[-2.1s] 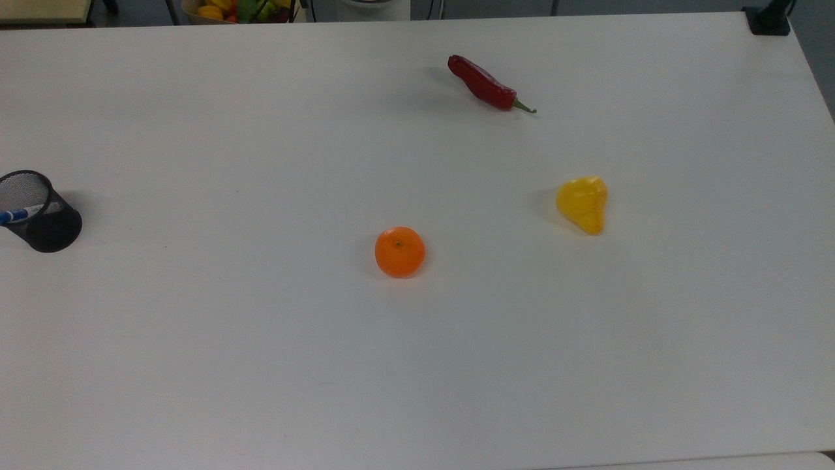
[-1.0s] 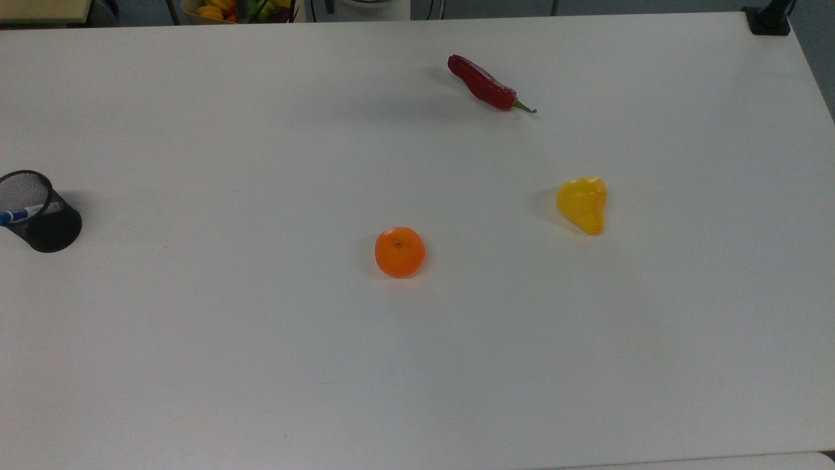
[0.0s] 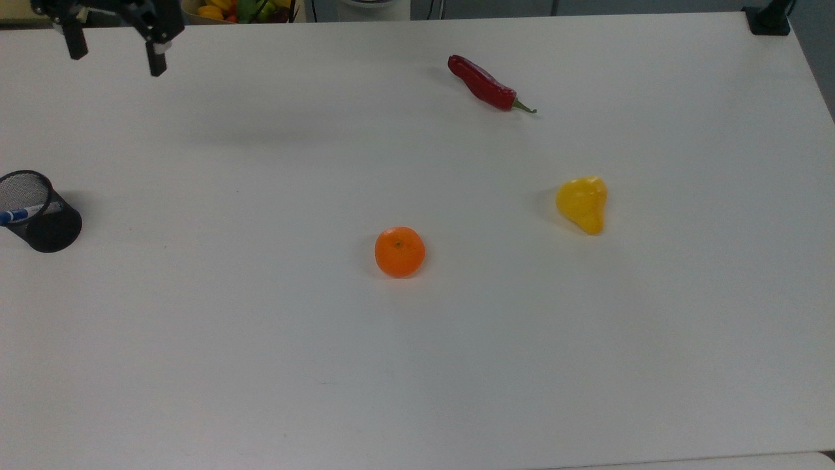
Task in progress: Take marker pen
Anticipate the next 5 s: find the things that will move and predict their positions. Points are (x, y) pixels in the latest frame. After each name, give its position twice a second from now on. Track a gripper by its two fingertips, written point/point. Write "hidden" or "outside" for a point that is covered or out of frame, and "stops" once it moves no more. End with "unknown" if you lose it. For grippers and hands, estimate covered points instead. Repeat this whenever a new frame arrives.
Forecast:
blue and white marker pen: (25, 213) (25, 213) (25, 213) (25, 213) (25, 213) (25, 213) (25, 213) (26, 214) (28, 215) (19, 209) (0, 189)
gripper: (88, 57)/(160, 71) (22, 72)/(83, 96) (6, 118)/(59, 146) outside/(27, 173) outside/(2, 190) outside/(8, 211) outside/(9, 234) outside/(2, 242) outside outside outside

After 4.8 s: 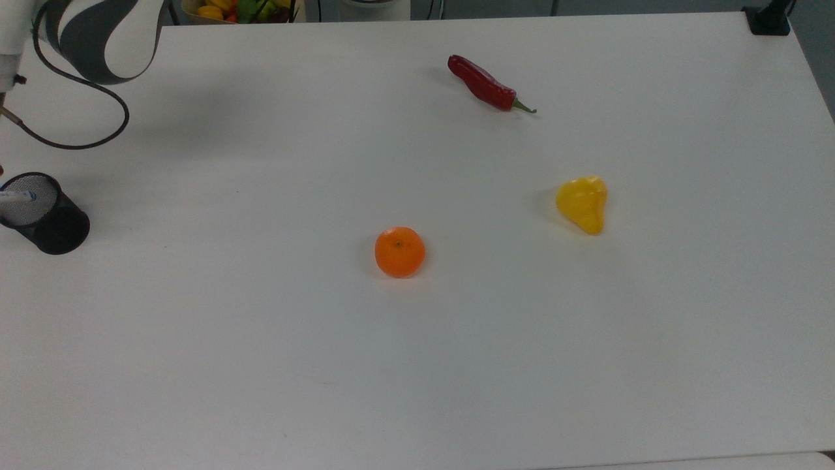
blue and white marker pen: (0, 197) (1, 172) (43, 134) (146, 99) (275, 81) (368, 81) (398, 116) (414, 142) (416, 154) (419, 161) (419, 161)
gripper: outside outside outside (108, 127)/(120, 129) (267, 114)/(279, 114) (369, 119)/(381, 117) (407, 166)/(417, 164) (419, 191)/(429, 189) (421, 202)/(431, 200) (406, 202)/(444, 198) (364, 153)/(426, 147)

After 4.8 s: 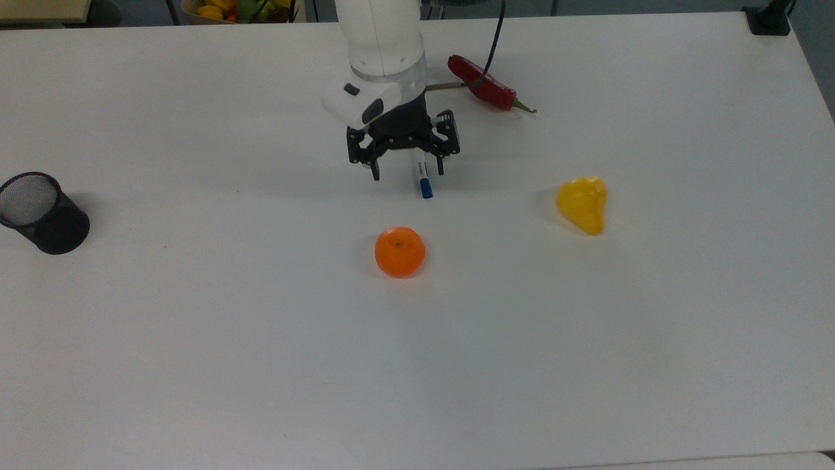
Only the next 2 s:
gripper: (381, 181)/(440, 175) (327, 77)/(393, 71) outside outside (293, 8)/(365, 1)

